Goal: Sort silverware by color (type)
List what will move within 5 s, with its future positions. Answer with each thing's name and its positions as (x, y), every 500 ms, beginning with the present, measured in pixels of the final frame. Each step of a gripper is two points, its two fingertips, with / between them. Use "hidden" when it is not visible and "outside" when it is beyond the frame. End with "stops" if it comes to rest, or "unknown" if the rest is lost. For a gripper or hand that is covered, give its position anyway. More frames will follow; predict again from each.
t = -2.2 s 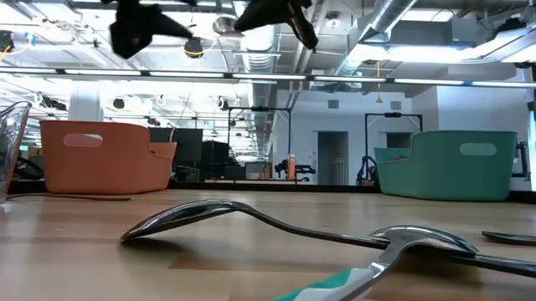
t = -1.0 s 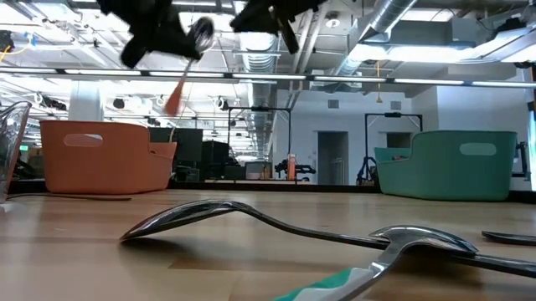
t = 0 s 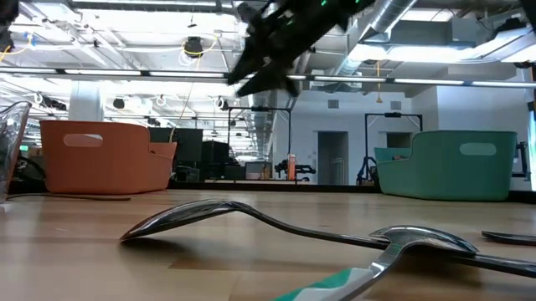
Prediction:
metal spoon: (50, 196) (50, 196) (50, 196) (50, 196) (50, 196) (50, 196) (50, 196) (50, 196) (50, 196) (64, 194) (110, 172)
robot's left gripper: outside outside outside (139, 63)/(144, 54) (162, 122)/(165, 119) (122, 153)/(121, 153) (57, 174)/(53, 176) (72, 185)/(66, 190) (61, 198)/(55, 204) (72, 203)/(71, 203) (171, 167)/(171, 167)
robot's right gripper: (232, 80)/(242, 92) (144, 76)/(154, 96) outside/(199, 21) (266, 48)/(266, 67) (284, 67)/(285, 86) (282, 57)/(282, 78) (279, 55)/(281, 76) (279, 49)/(280, 72) (276, 44)/(278, 67) stops

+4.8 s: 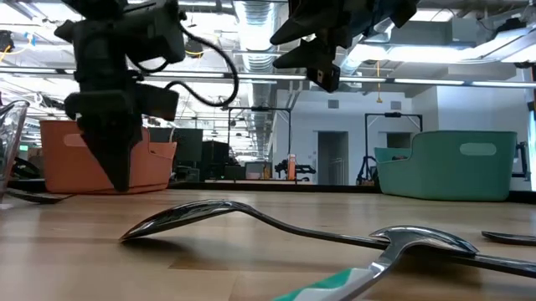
metal spoon: (71, 193) (155, 148) (163, 94) (192, 33) (223, 13) (239, 20) (279, 22) (360, 65) (428, 116) (412, 132) hidden
robot's left gripper: (116, 193)/(116, 193) (204, 138)/(204, 137) (211, 94)/(212, 94) (206, 33)/(207, 32) outside outside (269, 2)/(270, 0) (248, 30)/(252, 24) (248, 25)/(252, 19) (245, 17)/(249, 11) (214, 34)/(215, 23)
robot's right gripper: (275, 42)/(278, 66) (271, 48)/(275, 70) (276, 22)/(279, 47) (287, 6)/(291, 31) outside outside (285, 20)/(285, 21) (359, 57)/(359, 57) (420, 104)/(423, 103) (397, 95)/(409, 96) (384, 43)/(399, 59)

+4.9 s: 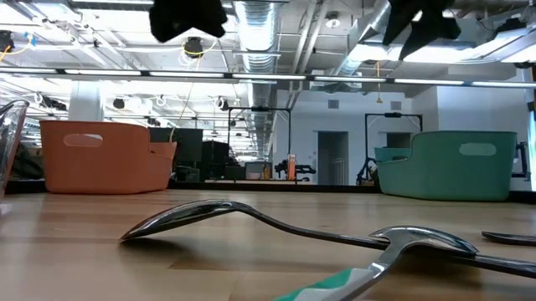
metal spoon: (310, 233) (310, 233) (310, 233) (310, 233) (312, 149) (343, 74) hidden hidden hidden hidden hidden
spoon with green and white handle: (377, 268) (377, 268) (377, 268) (377, 268) (374, 220) (443, 236) (492, 270) stops
robot's left gripper: (222, 33)/(224, 24) (164, 51)/(160, 39) (140, 21)/(128, 6) (90, 62)/(75, 50) (116, 68)/(106, 59) (156, 81)/(153, 73) (149, 96)/(148, 90) (131, 101)/(131, 95) (79, 45)/(60, 28) outside outside
robot's right gripper: (385, 48)/(401, 62) (403, 46)/(416, 74) (263, 62)/(295, 117) (273, 239)/(289, 241) (301, 182)/(303, 183) (312, 60)/(313, 61) (387, 85)/(388, 85) (427, 130)/(431, 127) (385, 119)/(399, 120) (366, 99)/(381, 106) (370, 87)/(386, 98)

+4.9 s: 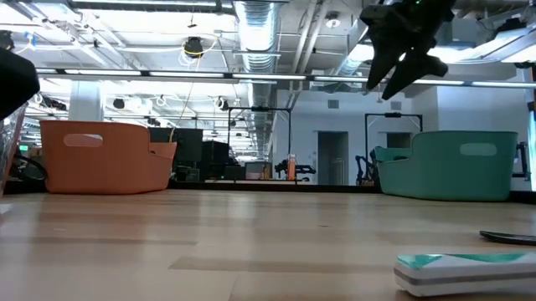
red-handled utensil: hidden (92, 232) (68, 153) (35, 49) hidden hidden hidden hidden hidden hidden hidden
metal spoon: (518, 239) (518, 239) (518, 239) (518, 239) (518, 239) (518, 239) (518, 239) (501, 223) (458, 152) (428, 90) (439, 122)
robot's left gripper: outside outside (87, 129)/(87, 129) outside outside outside (91, 26)/outside outside outside outside outside
robot's right gripper: (369, 89)/(384, 99) (374, 86)/(390, 97) (372, 86)/(388, 96) (377, 78)/(393, 91) (499, 31)/(491, 65) outside outside outside (493, 155)/(493, 155) (415, 91)/(415, 91) (430, 116)/(433, 116)

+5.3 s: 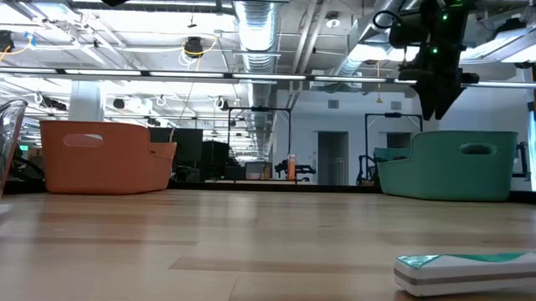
spoon with green and white handle: (494, 273) (494, 273) (494, 273) (486, 261) (448, 202) (410, 143) (387, 107) hidden (263, 2) (176, 73) (124, 115)
robot's left gripper: outside outside outside outside (159, 5)/outside (135, 21)/outside (168, 13)/outside outside outside (159, 84)/(159, 84) (126, 116)/(135, 115)
robot's right gripper: (427, 120)/(438, 119) (413, 106)/(425, 110) (416, 63)/(423, 82) (527, 37)/(496, 84) outside outside (291, 43)/(291, 43) outside outside (281, 48)/(287, 67) (294, 60)/(302, 77)

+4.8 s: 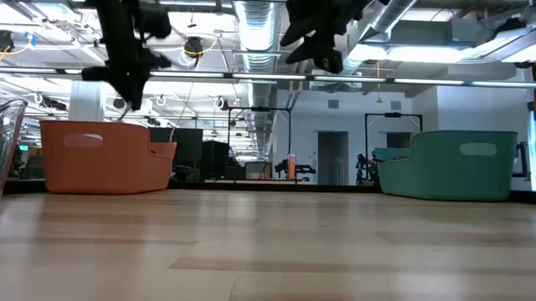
robot's left gripper: (138, 108)/(140, 108) (140, 93)/(155, 86) outside outside outside outside (130, 25)/(130, 25) (122, 18)/(122, 18) (125, 39)/(125, 39) (130, 54)/(130, 54) (132, 50)/(132, 50)
robot's right gripper: (282, 45)/(287, 63) (304, 36)/(311, 52) outside outside outside outside (436, 17)/(436, 18) (440, 40)/(439, 41) (432, 61)/(431, 61) (428, 64)/(427, 65) (418, 72)/(418, 73)

